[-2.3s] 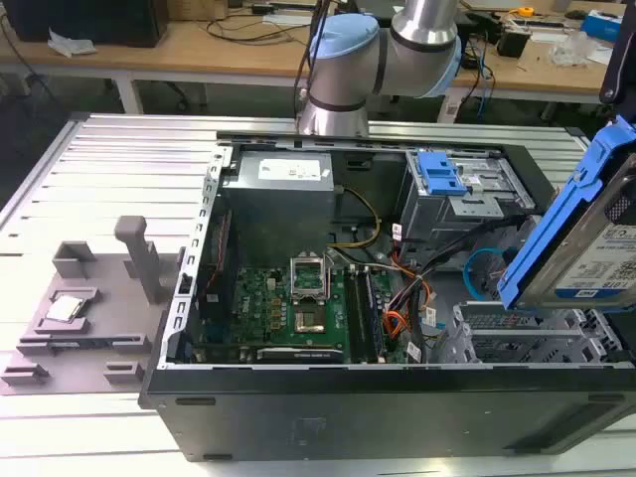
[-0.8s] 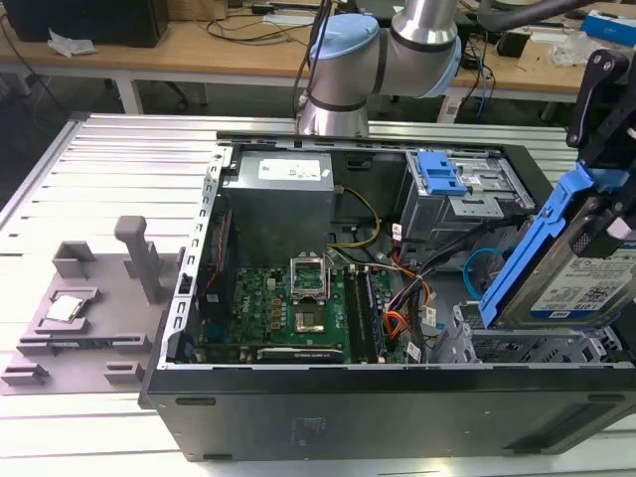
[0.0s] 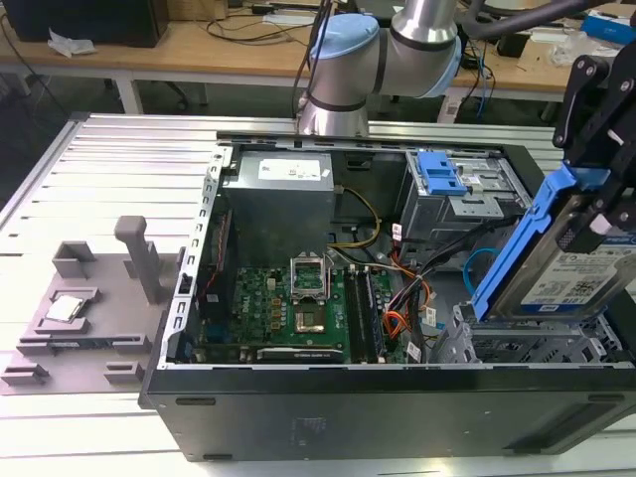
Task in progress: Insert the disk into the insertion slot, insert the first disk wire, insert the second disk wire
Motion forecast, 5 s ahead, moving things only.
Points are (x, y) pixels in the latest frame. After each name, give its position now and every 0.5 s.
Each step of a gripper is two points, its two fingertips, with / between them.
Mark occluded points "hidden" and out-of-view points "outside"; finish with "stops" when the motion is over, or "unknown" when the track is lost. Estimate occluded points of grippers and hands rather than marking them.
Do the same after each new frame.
hard disk in blue caddy: (573, 253) (565, 255) (557, 259) (552, 266) (547, 274) (542, 281) (530, 298) (518, 319) (505, 339) (500, 347) (500, 347)
gripper: (552, 215)/(569, 242) (544, 220)/(560, 246) (536, 222)/(551, 248) (532, 225)/(547, 251) (530, 232)/(544, 257) (524, 240)/(538, 266) (517, 251)/(530, 277) (516, 253)/(528, 279) (514, 250)/(530, 282) (516, 255)/(527, 277) (520, 264)/(523, 269)

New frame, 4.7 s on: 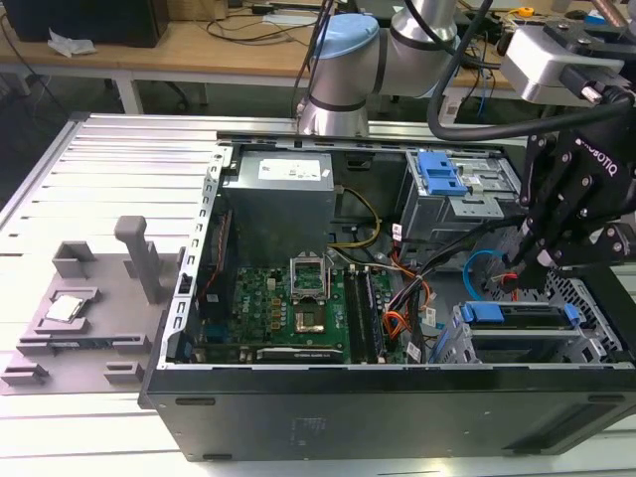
gripper: (517, 258)/(526, 274) (521, 266)/(522, 266) (522, 266)/(522, 266) (534, 272)/(535, 273) (530, 281)/(530, 282) (530, 282)/(530, 282) (529, 281)/(530, 284) (525, 273)/(534, 292) (525, 265)/(535, 283) (525, 267)/(534, 284) (523, 271)/(531, 288)

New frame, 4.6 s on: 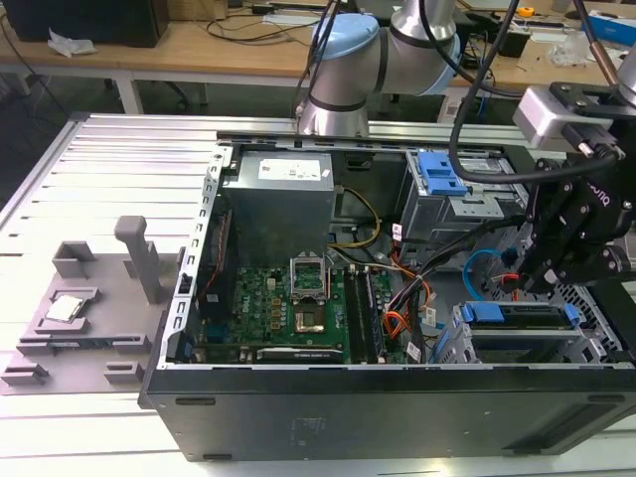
red and orange disk power wire: (510, 283) (510, 284) (511, 284) (512, 284) (515, 283) (517, 284) (518, 285) stops
gripper: (524, 269)/(533, 286) (523, 272)/(531, 289) (524, 276)/(530, 287) (526, 279)/(529, 285) (529, 280)/(532, 285) (537, 280)/(540, 285) (539, 280)/(541, 286) (540, 283)/(543, 289) (541, 286)/(544, 292) stops

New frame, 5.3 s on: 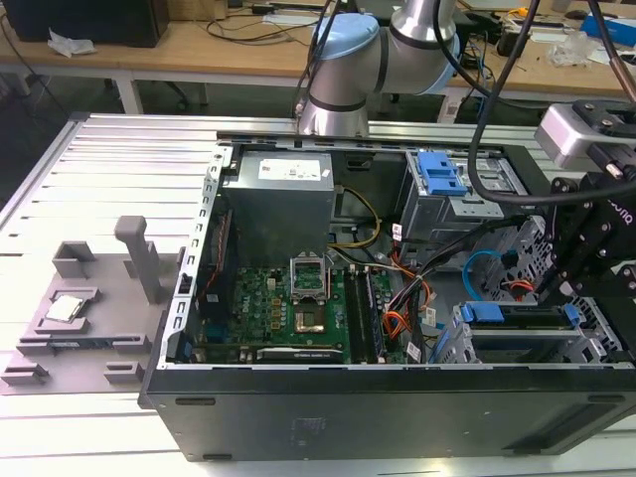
gripper: (543, 291)/(546, 297) (544, 292)/(547, 298) (544, 294)/(547, 299) (544, 295)/(547, 301) (543, 297)/(546, 302) (541, 298)/(544, 304) (540, 300)/(542, 306) (537, 294)/(539, 300) (535, 294)/(538, 300) (533, 296)/(536, 301) (531, 299)/(534, 304)

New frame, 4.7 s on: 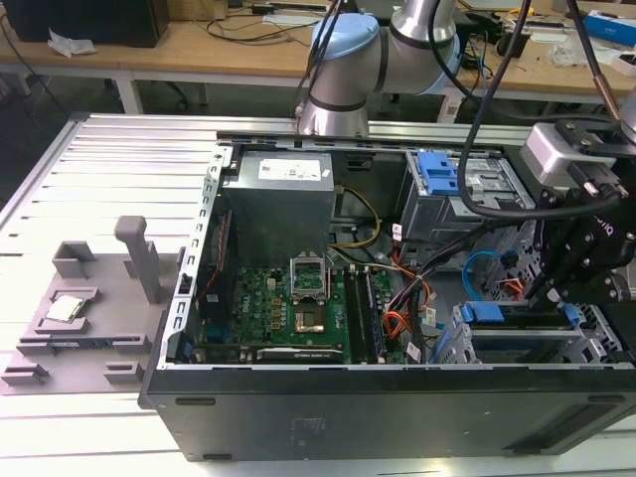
gripper: (532, 297)/(535, 303) (532, 299)/(534, 305) (532, 300)/(534, 305) (530, 297)/(536, 309) (535, 291)/(540, 303) (539, 285)/(545, 297) (546, 276)/(552, 288) (550, 269)/(555, 278) (556, 265)/(557, 265) (560, 260)/(560, 261) (564, 255)/(564, 256)

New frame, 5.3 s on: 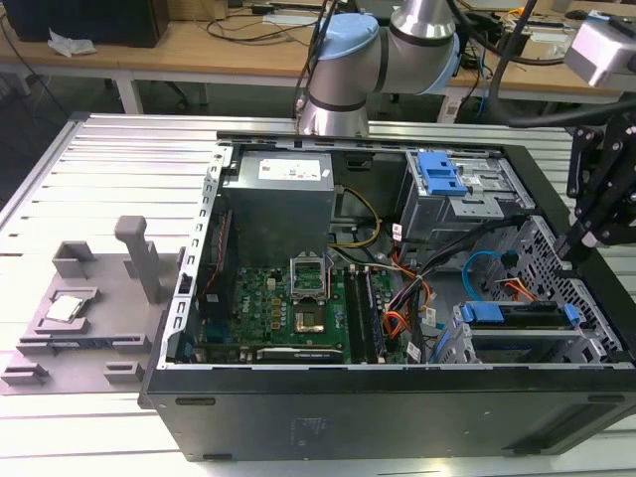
gripper: (565, 253)/(566, 253) (569, 249)/(569, 249) (570, 246)/(571, 247) (570, 246)/(571, 247) (570, 246)/(571, 247) (570, 246)/(571, 247) (565, 237)/(577, 256) (564, 235)/(578, 258) (560, 235)/(575, 258) (553, 235)/(568, 258) (543, 236)/(556, 258)

